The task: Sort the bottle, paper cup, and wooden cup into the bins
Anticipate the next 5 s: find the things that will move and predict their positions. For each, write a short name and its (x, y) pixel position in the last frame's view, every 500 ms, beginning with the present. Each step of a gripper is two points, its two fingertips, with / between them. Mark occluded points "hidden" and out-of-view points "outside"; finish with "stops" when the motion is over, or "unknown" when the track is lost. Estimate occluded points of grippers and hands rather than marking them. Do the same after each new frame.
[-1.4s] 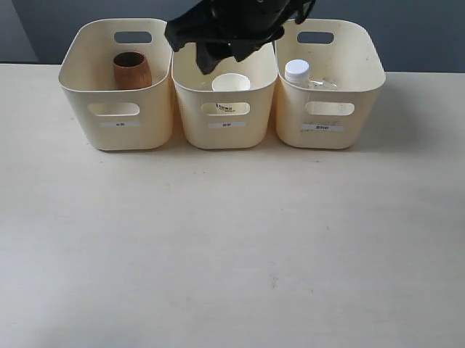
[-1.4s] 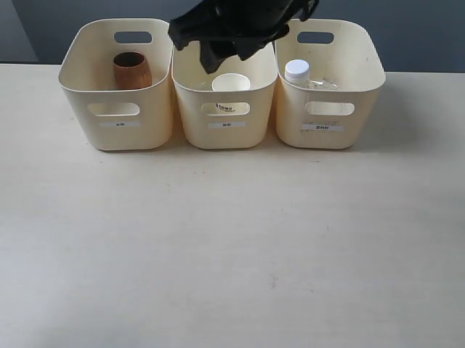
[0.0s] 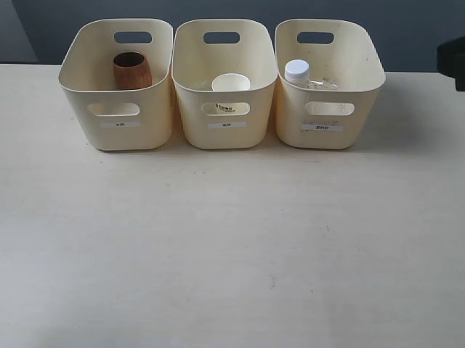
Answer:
robot's right gripper: (444, 50)/outside (435, 118)/outside outside (433, 232)/outside (445, 223)/outside outside outside outside stops

